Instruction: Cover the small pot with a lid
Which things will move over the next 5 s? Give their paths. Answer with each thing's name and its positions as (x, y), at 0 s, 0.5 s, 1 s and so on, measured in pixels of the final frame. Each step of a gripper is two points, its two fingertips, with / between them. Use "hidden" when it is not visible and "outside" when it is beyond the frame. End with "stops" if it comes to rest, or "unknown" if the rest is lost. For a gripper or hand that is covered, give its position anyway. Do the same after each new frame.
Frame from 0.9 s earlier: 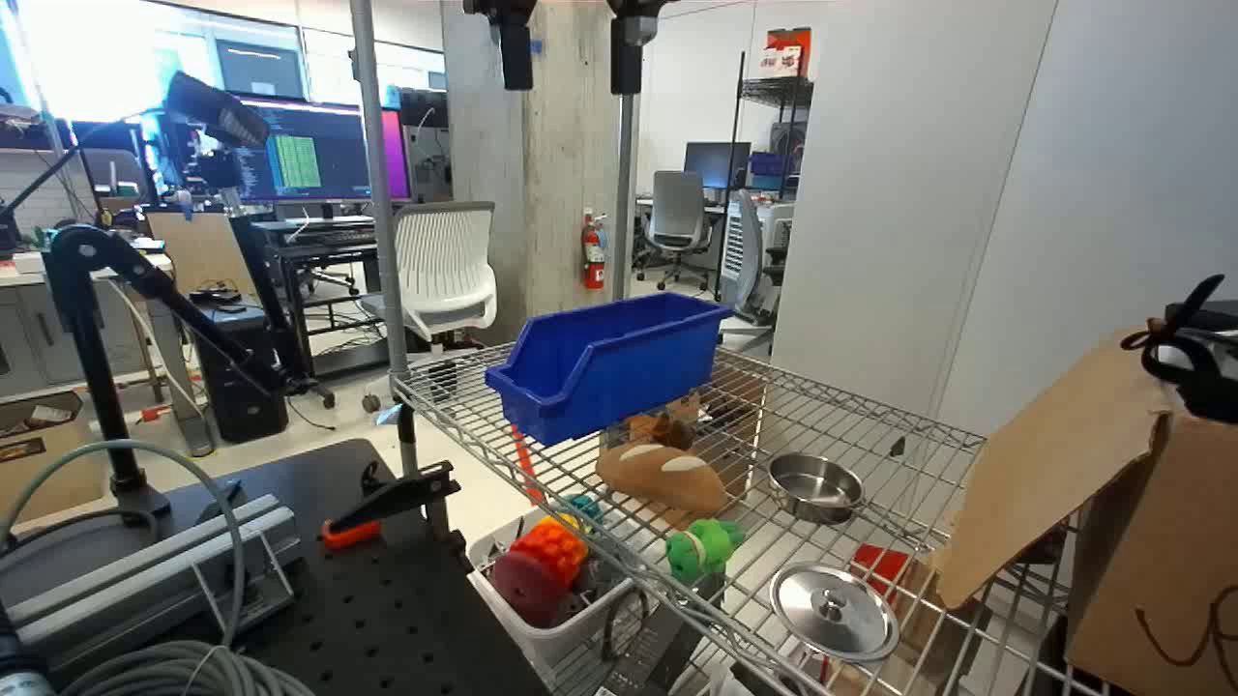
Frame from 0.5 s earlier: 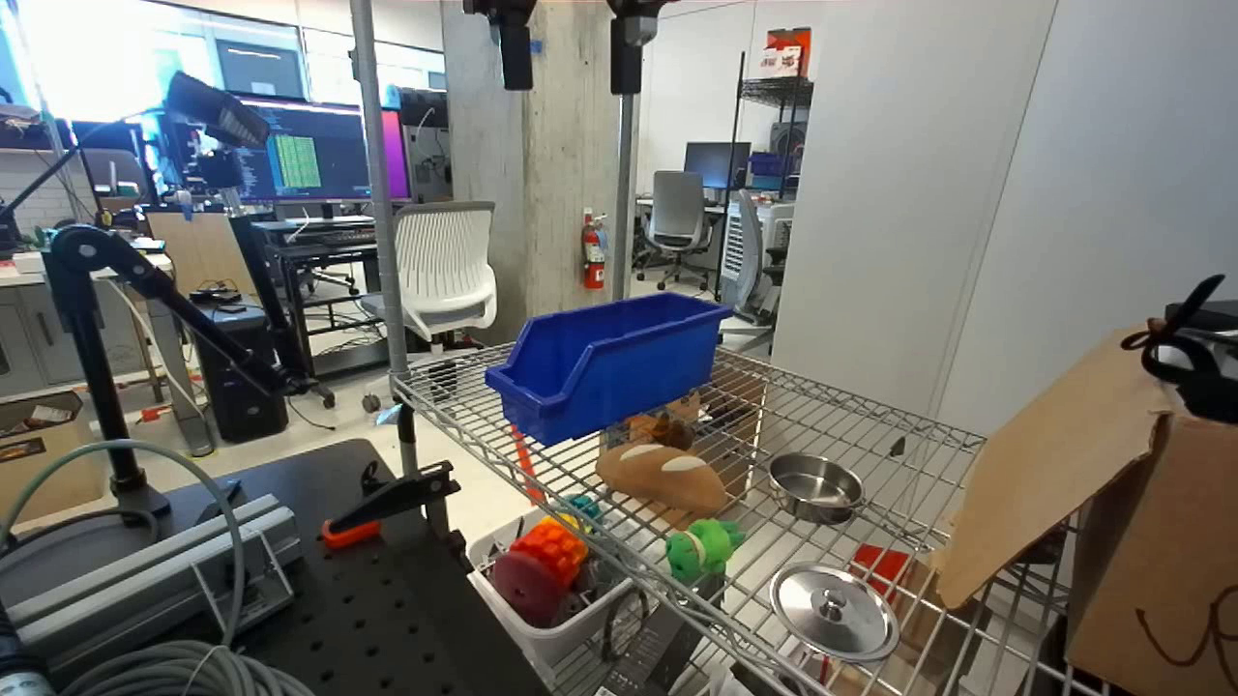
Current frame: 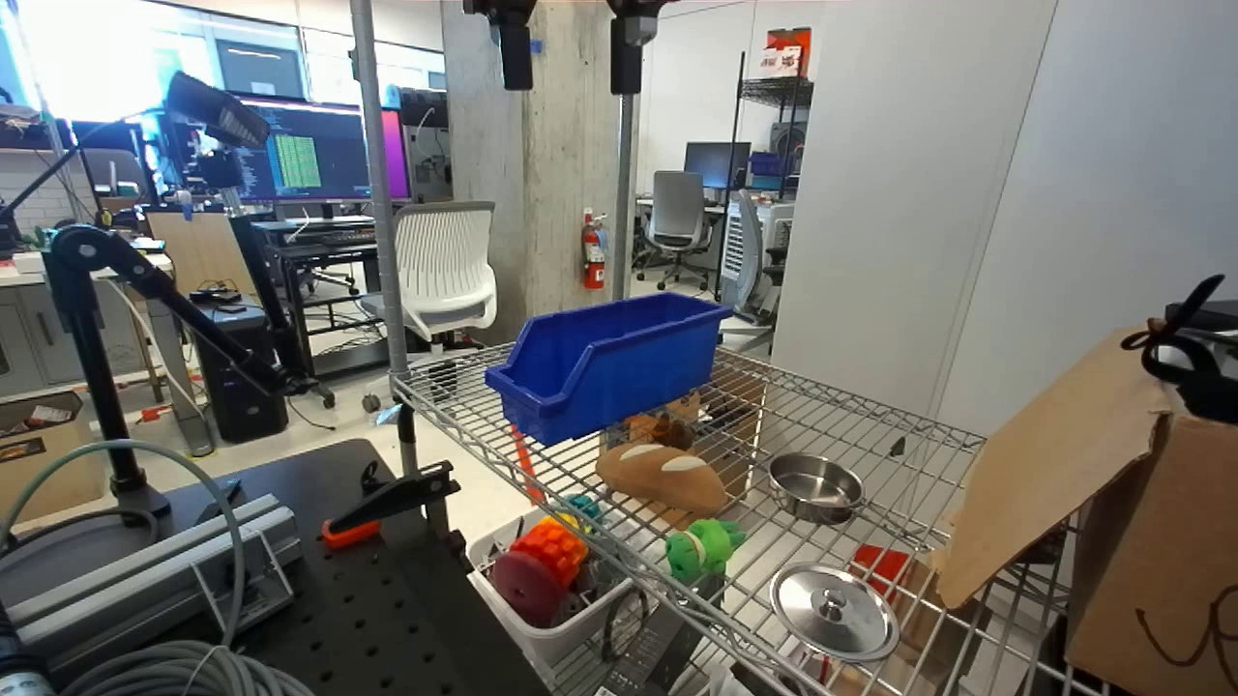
round silver lid: (834, 611) (834, 611) (834, 611) (834, 611) (834, 611) (834, 611) (834, 611) (835, 612) (837, 613) (852, 579) (866, 504)
gripper: (626, 94)/(526, 92) (626, 98)/(526, 95) (700, 222)/(596, 201) (843, 405)/(722, 359) (888, 500)/(768, 447) (894, 566)/(779, 510) (893, 599)/(785, 545) (881, 618)/(784, 567) (854, 613)/(815, 592) (860, 593)/(838, 581) (889, 492)/(866, 484)

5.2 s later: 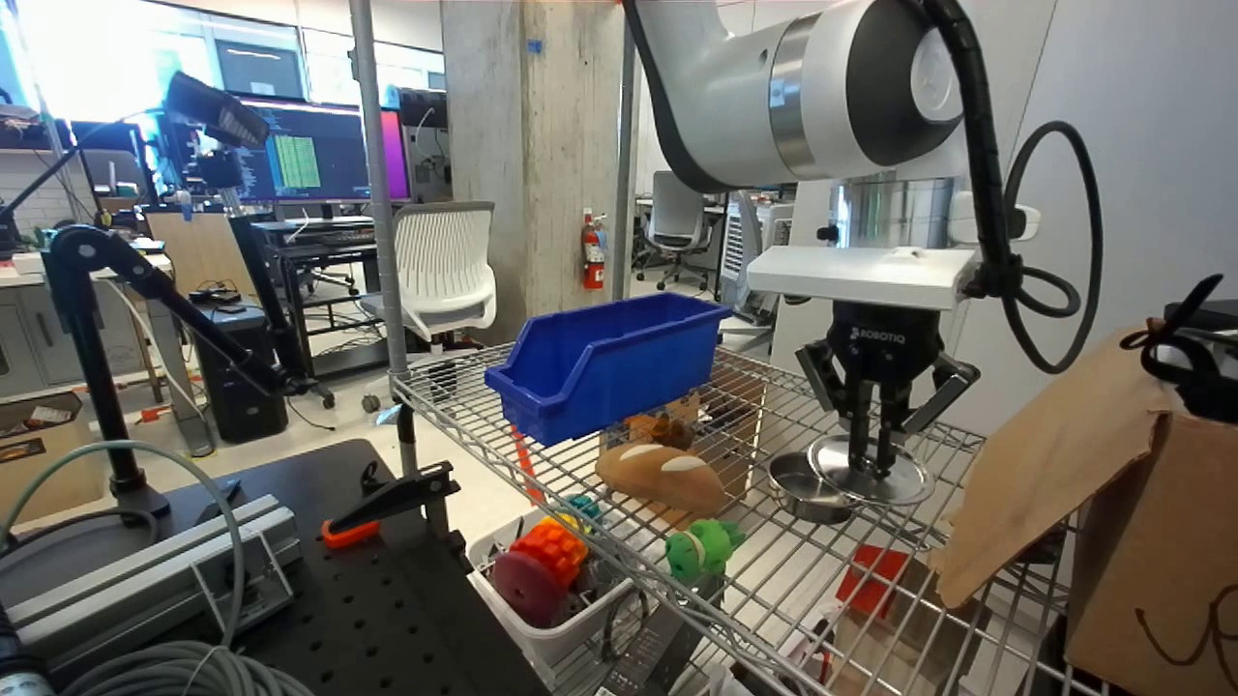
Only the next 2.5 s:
round silver lid: (869, 470) (847, 470) (825, 470) (816, 471) stops
gripper: (884, 467)/(863, 460) (840, 437)/(822, 432) (829, 455)/(813, 450) (829, 470)/(813, 465) stops

